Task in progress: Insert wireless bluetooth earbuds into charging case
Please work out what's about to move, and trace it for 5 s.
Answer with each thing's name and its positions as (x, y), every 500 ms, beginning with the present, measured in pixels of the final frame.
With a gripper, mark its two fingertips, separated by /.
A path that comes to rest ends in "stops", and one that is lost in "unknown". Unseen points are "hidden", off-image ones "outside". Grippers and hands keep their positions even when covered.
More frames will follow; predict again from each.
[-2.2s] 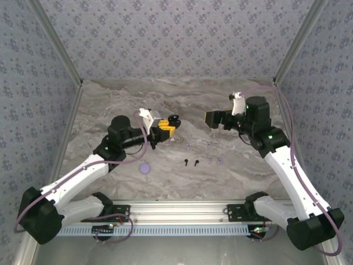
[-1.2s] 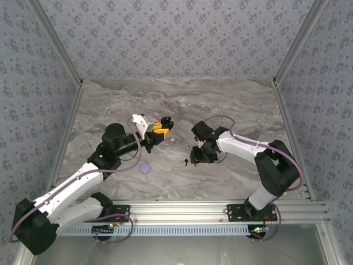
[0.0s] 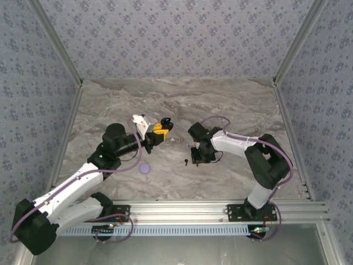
black charging case: (167, 124) (169, 124) (177, 124) (179, 124) (180, 124) (182, 124) (182, 124) (177, 123) (166, 121) (159, 124) (155, 126)
robot's left gripper: (166, 127)/(167, 129) (168, 126)/(170, 129) (176, 127)/(178, 129) (180, 126)/(182, 128) (180, 126)/(182, 129) (181, 127)/(183, 130) (182, 127)/(183, 129) (181, 126)/(183, 128) (166, 123)/(168, 125) (156, 126)/(158, 128) (154, 129)/(157, 131)
robot's right gripper: (195, 162)/(199, 162) (195, 154)/(199, 154) (196, 127)/(200, 127) (191, 117)/(195, 117) (186, 118)/(189, 118) (184, 119)/(188, 119) (183, 121)/(188, 121) (184, 117)/(193, 116) (191, 130)/(200, 130) (181, 155)/(188, 154) (182, 159)/(188, 158)

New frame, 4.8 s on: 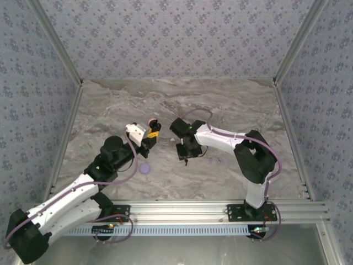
black charging case: (155, 126) (155, 126) (154, 126) (161, 128) (173, 128) (176, 129) (176, 128) (176, 128) (176, 128) (177, 128) (177, 123)
robot's left gripper: (154, 129)/(157, 131) (154, 129)/(156, 131) (154, 129)/(156, 131) (159, 130)/(162, 132) (172, 131)/(174, 133) (176, 131)/(178, 133) (176, 130)/(178, 133) (176, 130)/(178, 133) (176, 130)/(178, 133) (176, 130)/(178, 133) (176, 126)/(178, 129)
robot's right gripper: (182, 157)/(188, 156) (183, 161)/(188, 160) (184, 160)/(187, 159) (189, 136)/(192, 135) (187, 116)/(190, 113) (177, 117)/(180, 114) (176, 121)/(179, 118) (175, 123)/(178, 119) (175, 126)/(177, 122) (173, 126)/(179, 116) (184, 120)/(195, 105)

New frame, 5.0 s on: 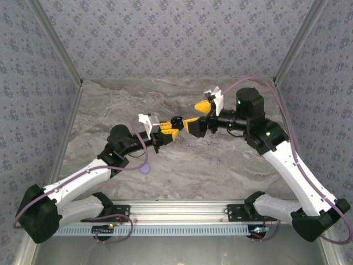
black charging case: (177, 123) (179, 124) (181, 125) (178, 123) (171, 119) (167, 116) (170, 119) (173, 122) stops
robot's left gripper: (176, 126)/(178, 128) (178, 125)/(179, 128) (179, 124)/(180, 127) (179, 126)/(180, 129) (169, 120)/(171, 122) (168, 117)/(170, 117) (173, 121)/(175, 121) (171, 123)/(177, 123) (165, 116)/(174, 116) (140, 116)/(150, 115) (128, 123)/(137, 118)
robot's right gripper: (184, 120)/(195, 105) (175, 130)/(181, 117) (174, 134)/(178, 119) (180, 133)/(186, 114) (198, 114)/(214, 102) (201, 116)/(218, 106) (201, 118)/(219, 110) (199, 120)/(217, 113) (199, 121)/(216, 115) (173, 146)/(187, 135) (149, 175)/(157, 157)

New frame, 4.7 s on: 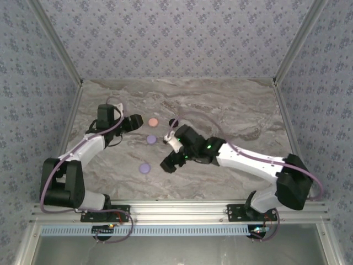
purple charging case: (145, 168) (145, 168) (145, 168) (145, 168) hidden hidden hidden hidden hidden hidden (176, 127)
robot's left gripper: (133, 122)/(142, 118) (126, 121)/(135, 117) (125, 122)/(135, 118) (125, 122)/(134, 118) (133, 119)/(140, 116) (155, 122)/(158, 125) (161, 122)/(164, 126) (165, 125)/(167, 127) (167, 124)/(168, 125) (168, 121)/(170, 123) (175, 125)/(176, 128)
robot's right gripper: (162, 163)/(174, 149) (147, 178)/(154, 160) (141, 176)/(147, 160) (143, 170)/(147, 161) (155, 144)/(159, 134) (163, 131)/(167, 122) (164, 129)/(169, 119) (163, 129)/(168, 119) (163, 129)/(170, 116) (185, 121)/(200, 101) (183, 126)/(195, 107)

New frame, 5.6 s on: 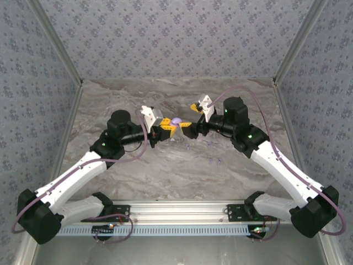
robot's right gripper: (180, 122)/(191, 106) (182, 117)/(194, 102) (183, 116)/(194, 102) (180, 114)/(192, 101) (183, 110)/(195, 98) (189, 126)/(197, 112) (183, 132)/(187, 118) (183, 132)/(187, 119) (178, 133)/(180, 124) stops

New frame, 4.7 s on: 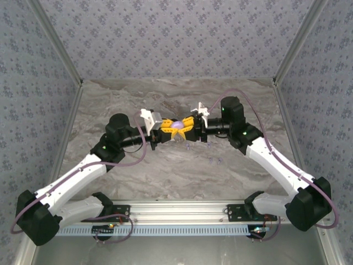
robot's left gripper: (176, 125)/(177, 128) (175, 124)/(177, 130) (175, 125)/(177, 130) (175, 127)/(177, 130) (175, 126)/(176, 129) (175, 127)/(176, 129) (175, 127)/(176, 129) (172, 127)/(174, 130) (170, 128)/(172, 131) stops
robot's right gripper: (178, 131)/(179, 125) (179, 130)/(179, 127) (179, 131)/(179, 127) (180, 132)/(182, 121) (180, 127)/(183, 115) (180, 120)/(184, 108) (182, 118)/(187, 106) (206, 119)/(216, 117) (189, 136)/(197, 135) (185, 143)/(191, 142) (185, 145)/(189, 144)

